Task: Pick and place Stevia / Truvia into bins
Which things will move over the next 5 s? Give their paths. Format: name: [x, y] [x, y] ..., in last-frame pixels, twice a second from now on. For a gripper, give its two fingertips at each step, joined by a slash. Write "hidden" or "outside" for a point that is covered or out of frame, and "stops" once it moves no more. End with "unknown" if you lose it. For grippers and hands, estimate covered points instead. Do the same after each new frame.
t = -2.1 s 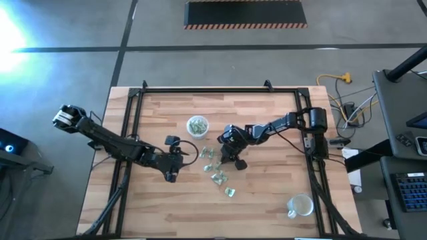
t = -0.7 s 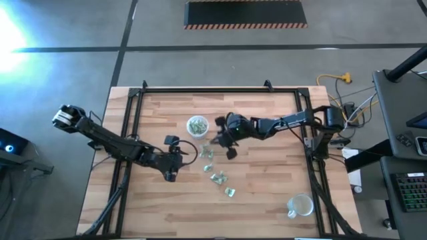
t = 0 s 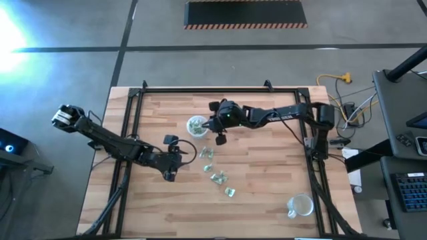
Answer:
green and white sweetener packet: [204, 152] [204, 152] [204, 152] [204, 152] [204, 152] [204, 152] [205, 153] [197, 151] [191, 140] [194, 128] [196, 125]
robot's left gripper: [187, 154]/[187, 161] [187, 154]/[187, 162] [189, 154]/[189, 162] [198, 154]/[199, 161] [198, 149]/[200, 156] [201, 151]/[204, 157] [203, 153]/[204, 157] [197, 156]/[197, 156] [192, 143]/[192, 143] [190, 128]/[190, 128] [193, 126]/[193, 126]
robot's right gripper: [202, 126]/[202, 126] [203, 124]/[203, 123] [207, 127]/[206, 121] [229, 137]/[228, 132] [241, 135]/[241, 131] [247, 134]/[247, 130] stops

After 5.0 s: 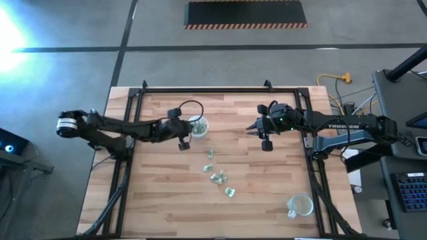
green and white sweetener packet: [211, 154] [211, 154] [211, 154] [211, 154] [211, 154] [211, 154] [211, 154] [211, 153] [209, 147] [206, 139] [202, 132]
robot's left gripper: [193, 126]/[193, 126] [193, 123]/[194, 123] [193, 118]/[194, 124] [194, 138]/[194, 144] [189, 157]/[187, 164] stops
robot's right gripper: [246, 133]/[246, 130] [246, 133]/[246, 130] [245, 135]/[245, 132] [234, 149]/[233, 147] [217, 152]/[216, 150] [212, 155]/[210, 151] [214, 156]/[211, 150] [215, 154]/[213, 149] [214, 152]/[214, 152] [213, 149]/[213, 149] [203, 131]/[203, 131]

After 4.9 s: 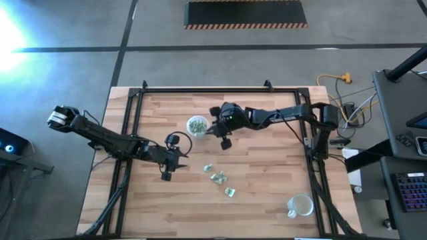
green and white sweetener packet: [204, 133] [197, 127] stops
green and white sweetener packet: [208, 167] [208, 167] [208, 167] [208, 167] [208, 167] [208, 167] [208, 167] [208, 167] [207, 163] [205, 153] [199, 135]
robot's left gripper: [188, 157]/[187, 164] [188, 158]/[187, 164] [188, 158]/[186, 164] [188, 158]/[186, 164] [193, 158]/[191, 165] [203, 165]/[202, 171] [205, 166]/[205, 172] [208, 165]/[207, 171] [208, 169]/[208, 170] [205, 161]/[205, 161] [197, 135]/[197, 135]
robot's right gripper: [205, 134]/[205, 134] [200, 128]/[200, 128] [201, 127]/[201, 127] [202, 129]/[201, 124] [217, 134]/[216, 129] [237, 141]/[236, 136] [246, 141]/[245, 137] stops

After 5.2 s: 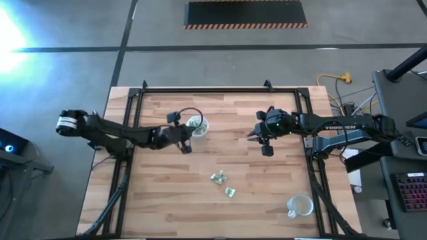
robot's left gripper: [194, 128]/[194, 128] [195, 126]/[195, 126] [193, 123]/[195, 127] [193, 133]/[194, 140] [194, 151]/[194, 158] [194, 155]/[194, 162] stops
robot's right gripper: [248, 140]/[247, 137] [248, 140]/[248, 137] [248, 140]/[248, 137] [248, 156]/[246, 154] [247, 179]/[245, 177] [236, 191]/[233, 188] [235, 193]/[231, 189] stops

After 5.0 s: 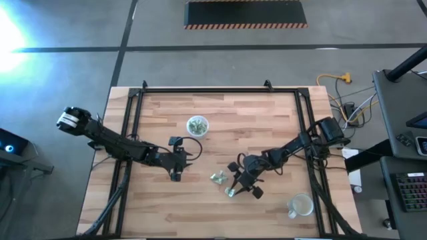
green and white sweetener packet: [230, 192] [230, 192] [228, 191] [224, 180] [211, 148] [197, 129] stops
robot's left gripper: [192, 156]/[192, 163] [191, 156]/[191, 163] [192, 156]/[192, 163] [192, 156]/[192, 163] [192, 156]/[192, 163] [185, 156]/[186, 163] stops
robot's right gripper: [234, 195]/[230, 191] [230, 197]/[227, 193] [230, 194]/[230, 194] [226, 188]/[226, 188] [211, 147]/[211, 147] [198, 132]/[198, 132] [193, 125]/[193, 125] [197, 127]/[197, 127] [199, 129]/[199, 129] [197, 131]/[197, 128] [199, 137]/[197, 131]

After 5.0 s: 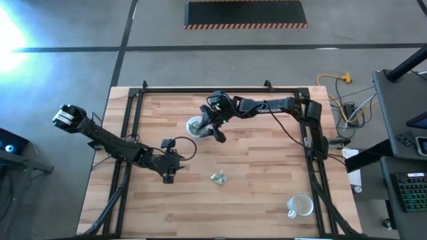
green and white sweetener packet: [222, 177] [222, 177] [222, 177] [222, 177] [222, 177] [221, 175] [218, 166] [208, 136] [203, 123] stops
robot's right gripper: [199, 137]/[197, 131] [221, 171]/[217, 167] [223, 178]/[220, 174] [223, 175]/[220, 171] [223, 176]/[220, 172] [221, 176]/[220, 174] [218, 165]/[218, 165] [208, 128]/[208, 128] [201, 121]/[201, 121] [200, 122]/[200, 121] [200, 125]/[199, 118]

